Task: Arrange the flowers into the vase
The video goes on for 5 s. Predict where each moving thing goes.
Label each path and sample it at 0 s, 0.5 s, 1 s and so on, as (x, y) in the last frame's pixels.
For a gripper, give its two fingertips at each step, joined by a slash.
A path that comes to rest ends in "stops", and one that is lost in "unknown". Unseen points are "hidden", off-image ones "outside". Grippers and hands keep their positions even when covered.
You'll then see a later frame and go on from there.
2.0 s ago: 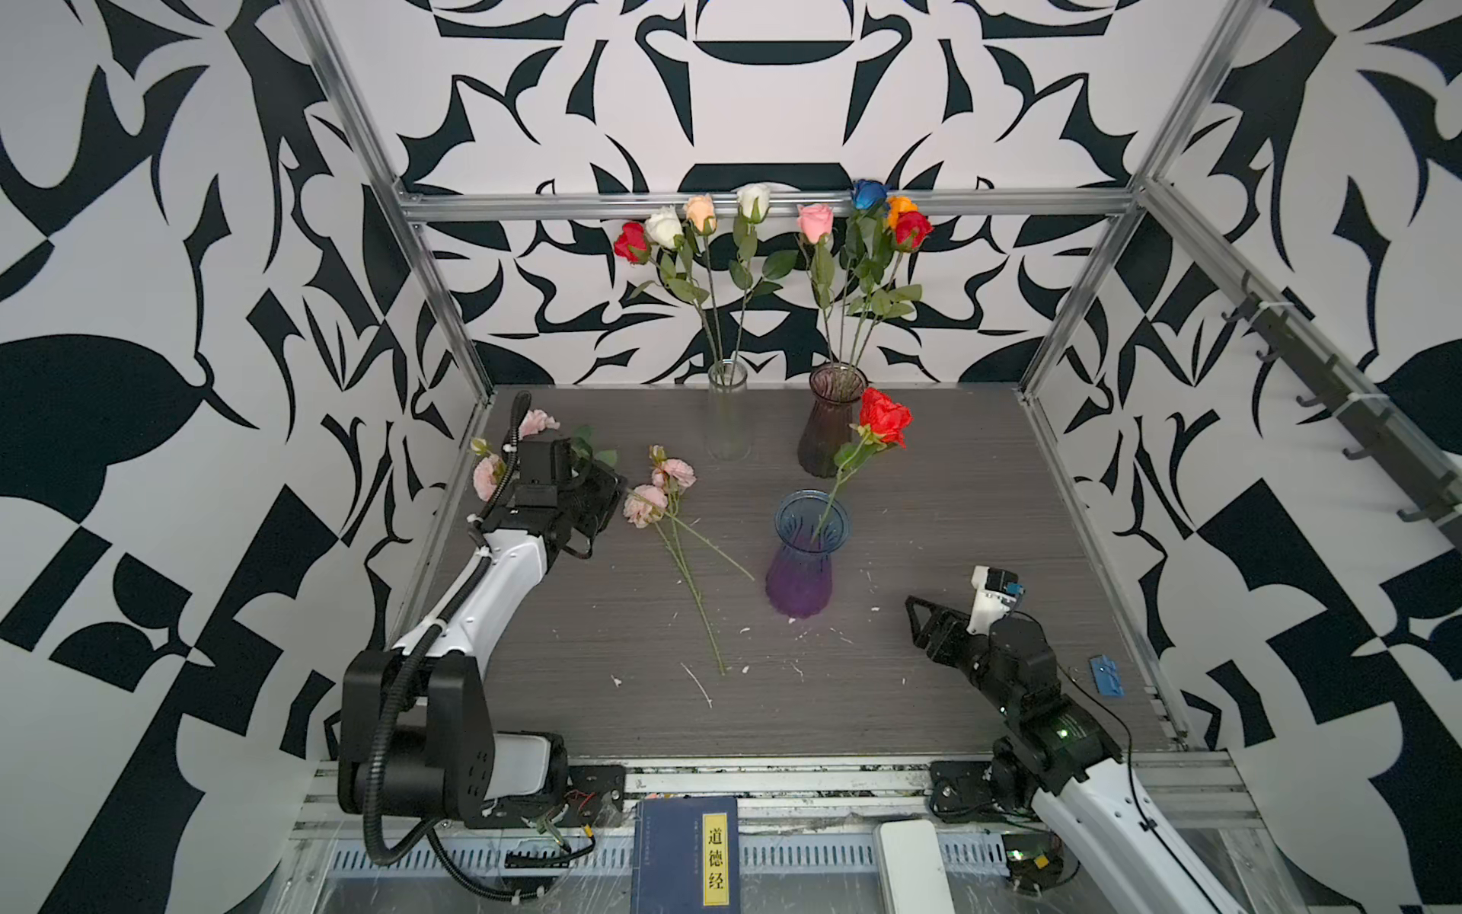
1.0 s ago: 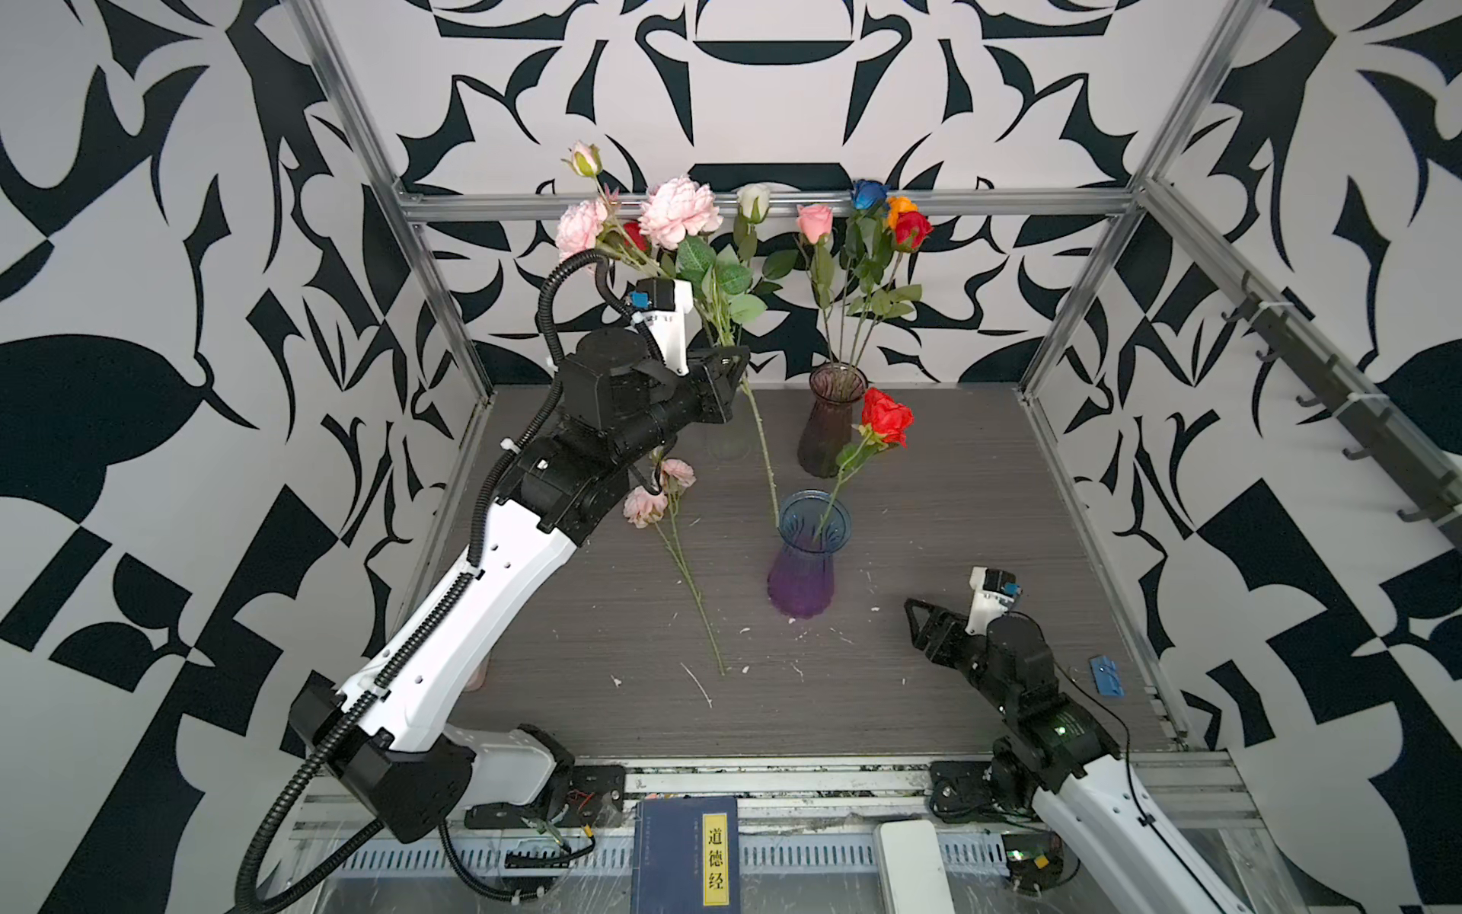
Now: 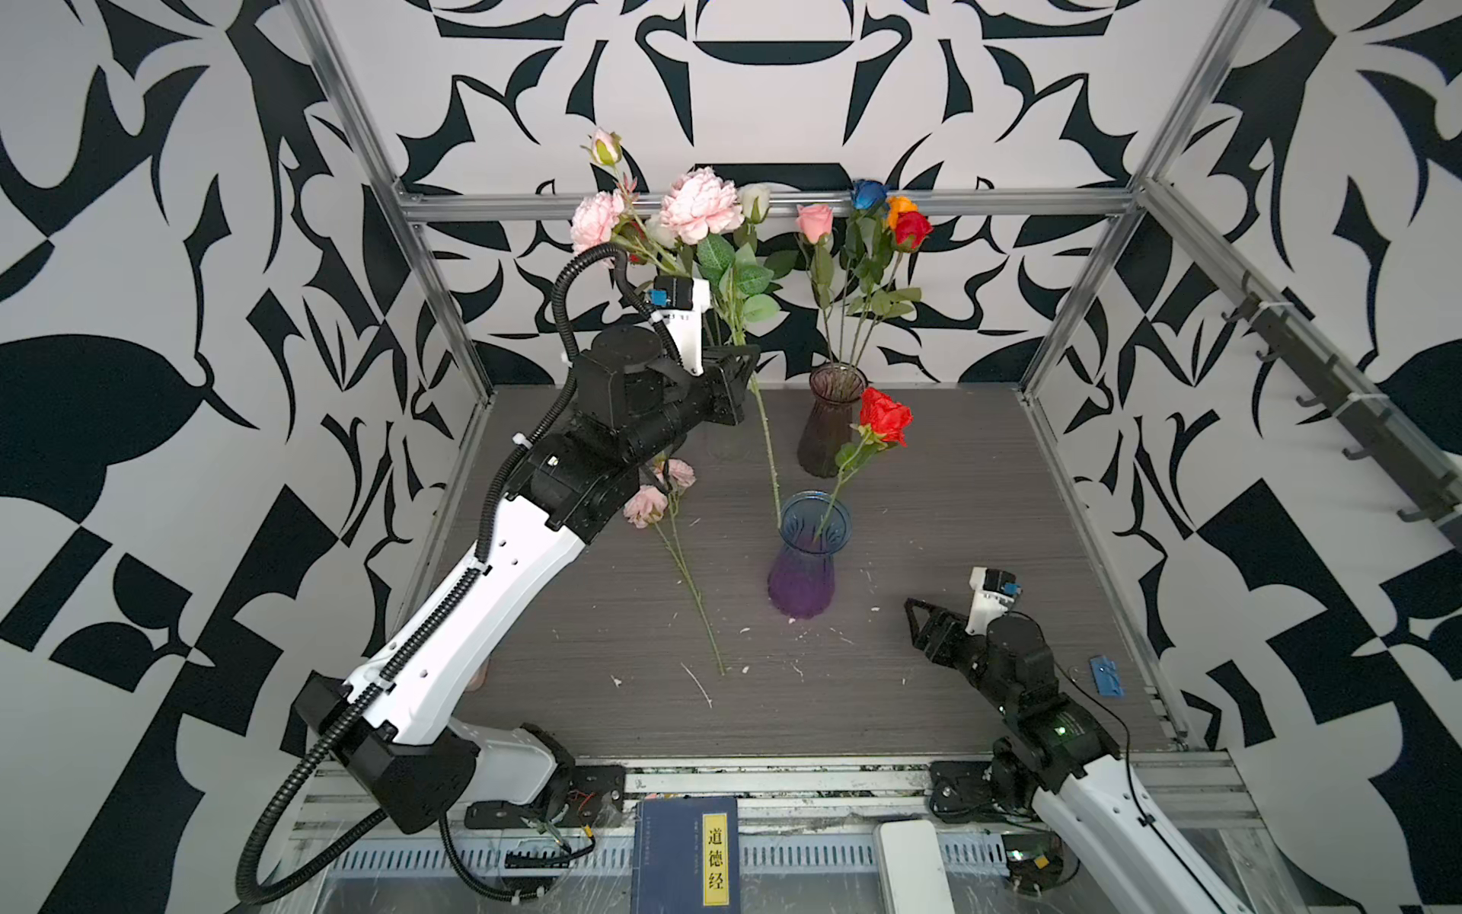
leafy pink peony stem: (694, 283) (688, 270) (724, 260) (763, 318) (780, 363) (799, 383) (809, 402) (821, 418) stops
left gripper: (758, 350)/(754, 363) (754, 343)/(749, 356) (790, 343)/(786, 356) (812, 388)/(807, 401) (822, 412)/(817, 426) (827, 416)/(822, 432) (836, 434)/(831, 450) (830, 454)/(821, 471) (756, 427)/(745, 448) (699, 459)/(683, 478) (697, 496)/(679, 514)

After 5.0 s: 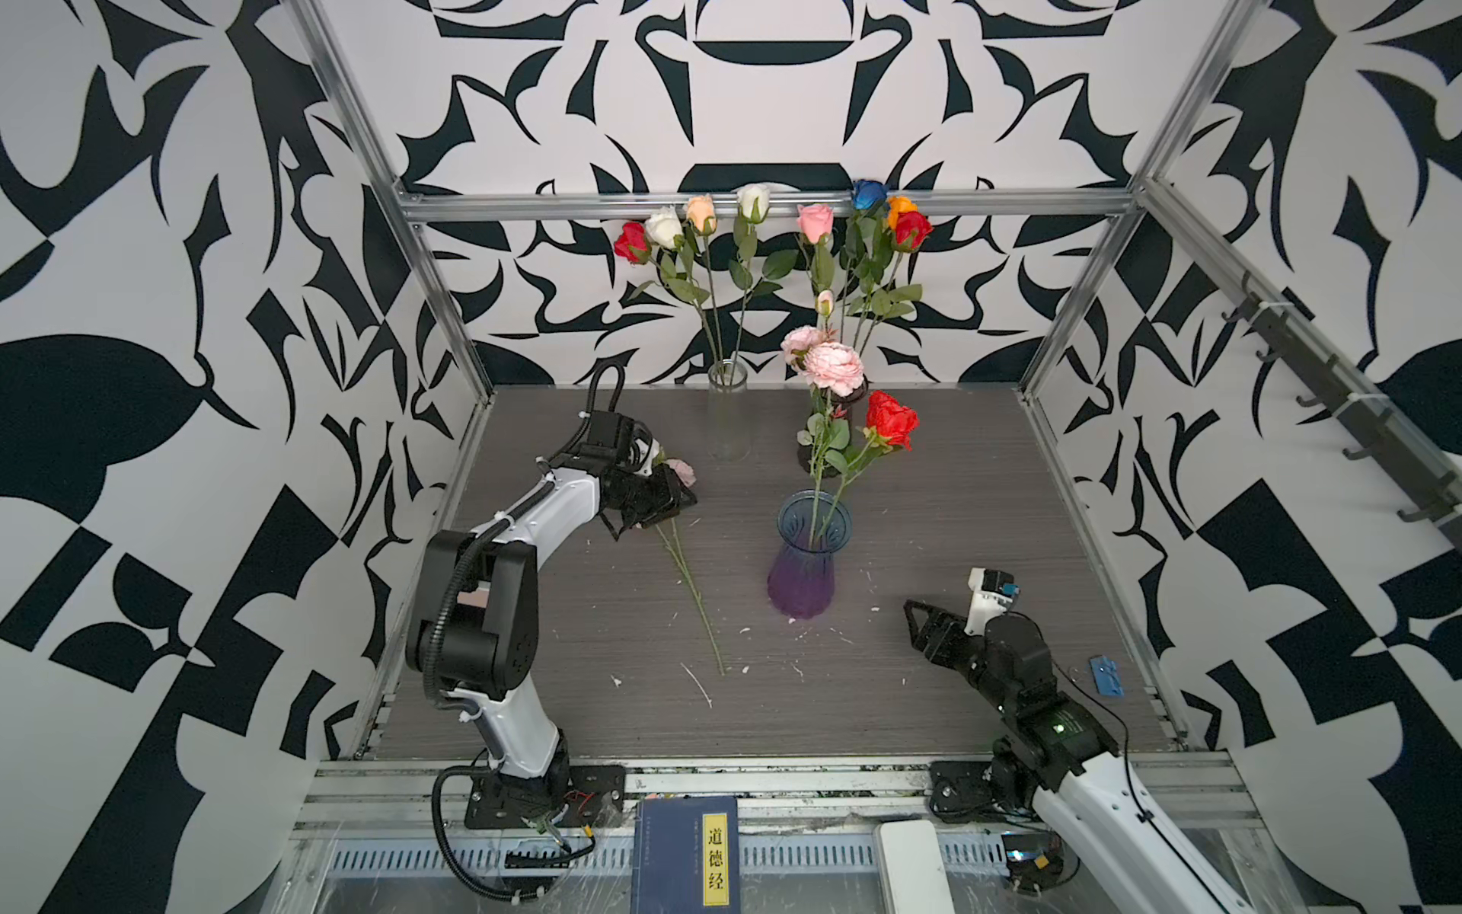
leafless pink peony stem: (674, 537) (674, 537) (674, 537) (675, 533) (663, 522) (654, 483) (660, 407) (709, 332) (748, 354) (771, 411) (763, 440)
left gripper: (697, 496)/(679, 514) (684, 516)/(664, 534) (674, 527)/(654, 546) (670, 535)/(659, 542) (659, 518)/(649, 524) (649, 482)/(642, 491) (659, 424)/(655, 436) (720, 365)/(715, 376) (753, 382)/(751, 393) (782, 435)/(779, 446) (783, 449)/(784, 462)

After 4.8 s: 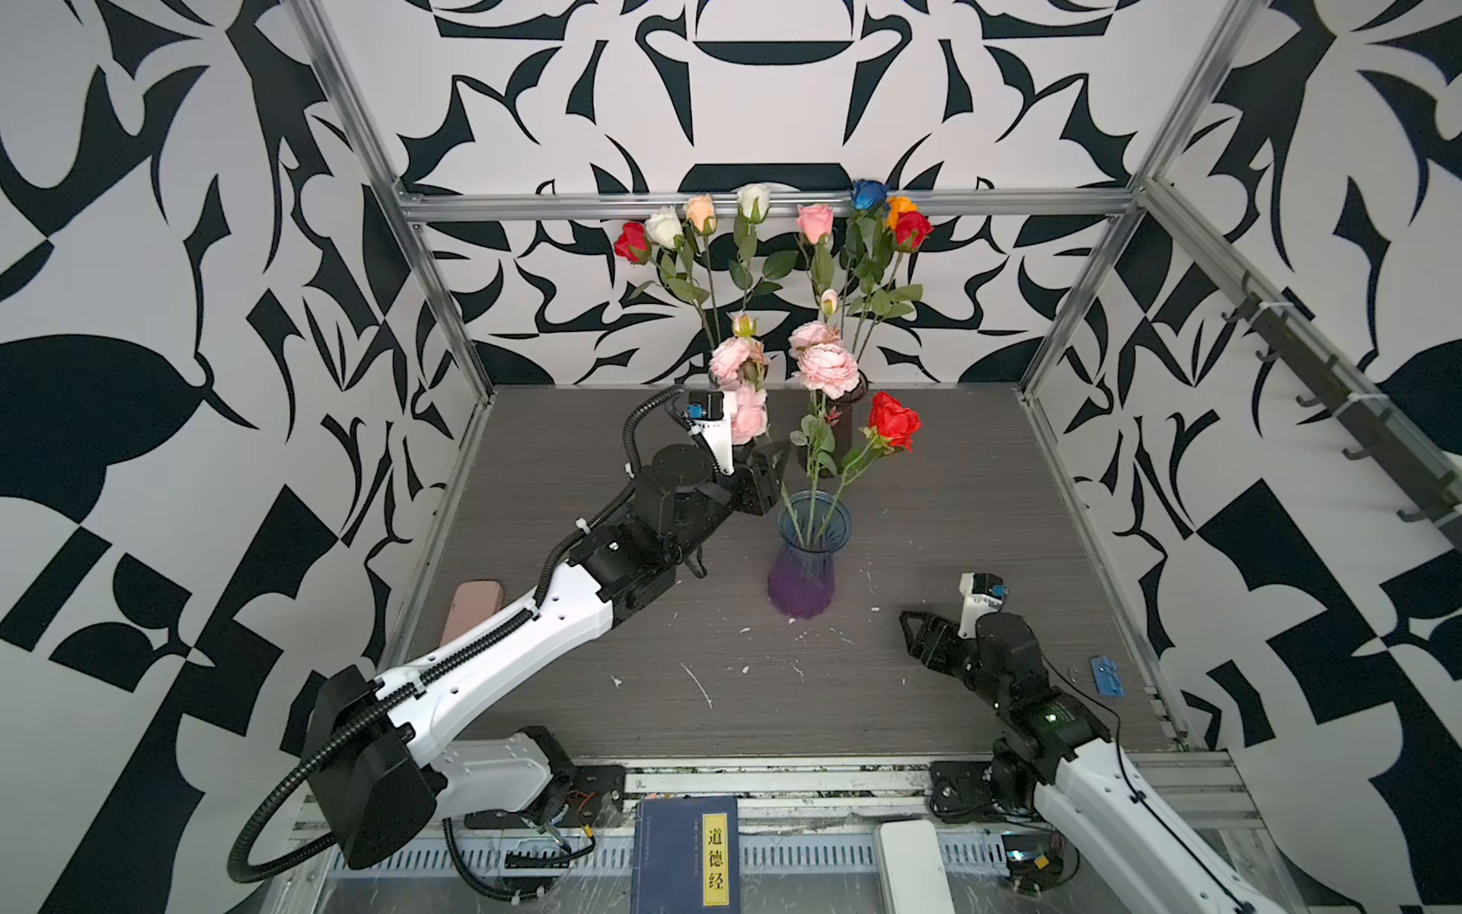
leafy pink peony stem: (822, 416) (827, 418) (827, 418) (827, 418) (827, 418) (827, 418) (821, 411) (822, 393) (800, 376) stops
leafless pink peony stem: (758, 432) (772, 457) (765, 471) (765, 471) (765, 471) (765, 471) (762, 465) (759, 440) (740, 423) stops
blue and purple glass vase: (804, 555) (804, 555) (804, 555) (804, 555) (804, 555) (804, 555) (802, 548) (793, 526) (776, 508) stops
red rose: (861, 466) (861, 466) (861, 466) (861, 466) (861, 466) (861, 466) (858, 461) (851, 446) (826, 423) stops
left gripper: (788, 450)/(783, 462) (772, 448)/(786, 462) (717, 512)/(742, 512) (739, 572)/(764, 575) (767, 618)/(792, 622) (785, 611)/(805, 617) (786, 599)/(805, 606) (775, 574)/(793, 581) (763, 554)/(781, 561) (746, 543)/(768, 550) (675, 537)/(719, 543)
right gripper: (898, 615)/(916, 612) (900, 610)/(918, 610) (882, 542)/(907, 539) (838, 572)/(870, 561) (813, 600)/(851, 577) (804, 600)/(843, 576) (800, 580)/(837, 563) (790, 556)/(825, 542) (775, 536)/(811, 524) (785, 531)/(823, 512) (837, 544)/(889, 526)

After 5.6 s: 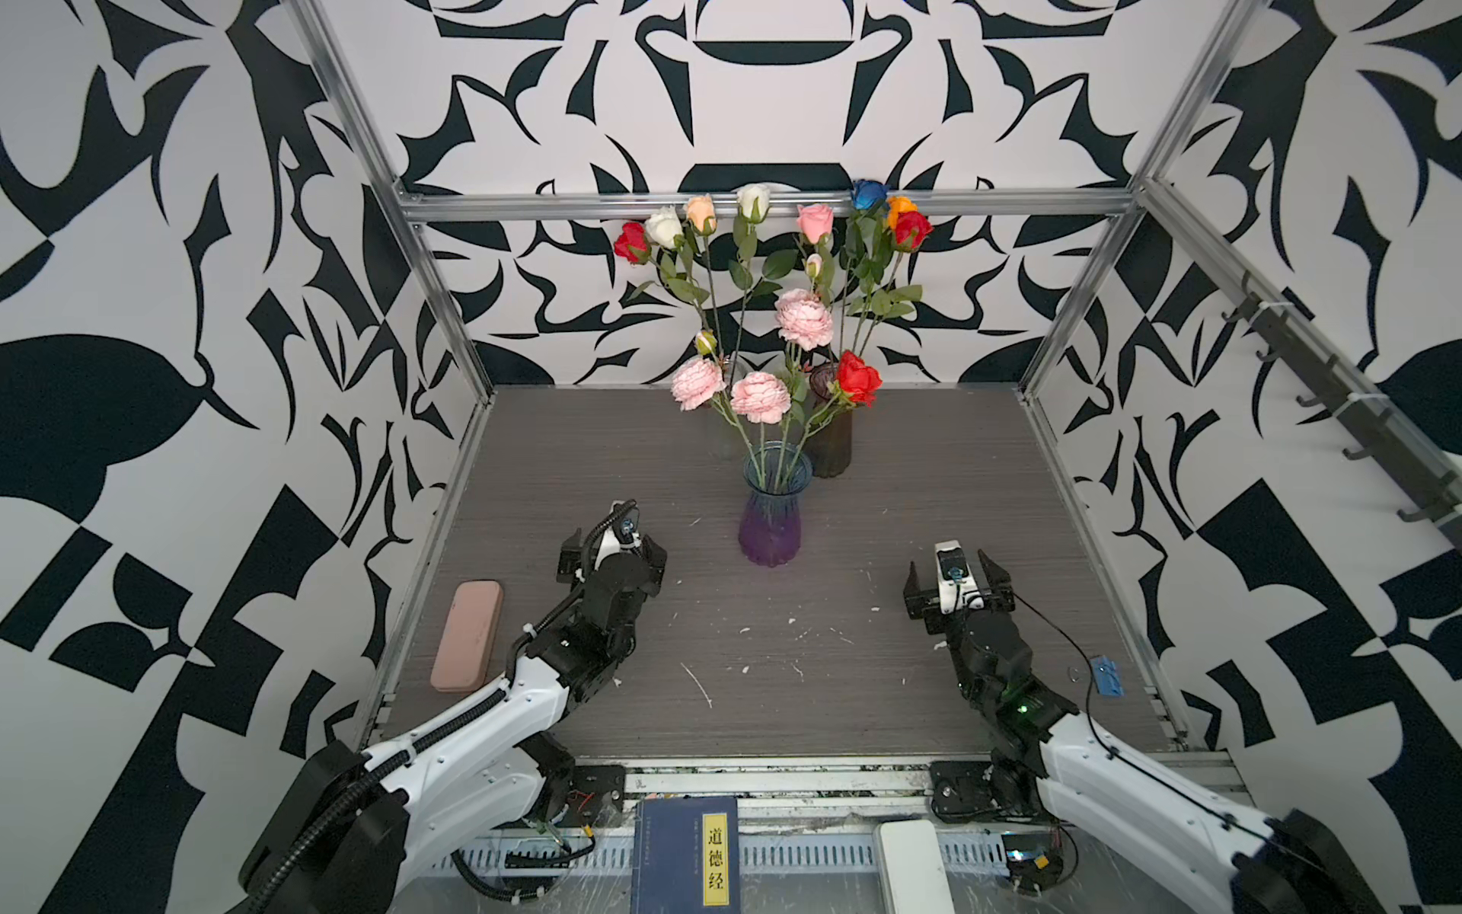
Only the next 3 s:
left gripper: (573, 530)/(649, 535) (569, 532)/(644, 539) (555, 521)/(628, 523) (544, 521)/(609, 521) (547, 510)/(605, 512) stops
right gripper: (911, 564)/(982, 551) (911, 553)/(975, 544) (941, 523)/(1005, 530) (945, 523)/(1009, 530) (929, 520)/(991, 521) (919, 521)/(982, 517) (914, 523)/(978, 516)

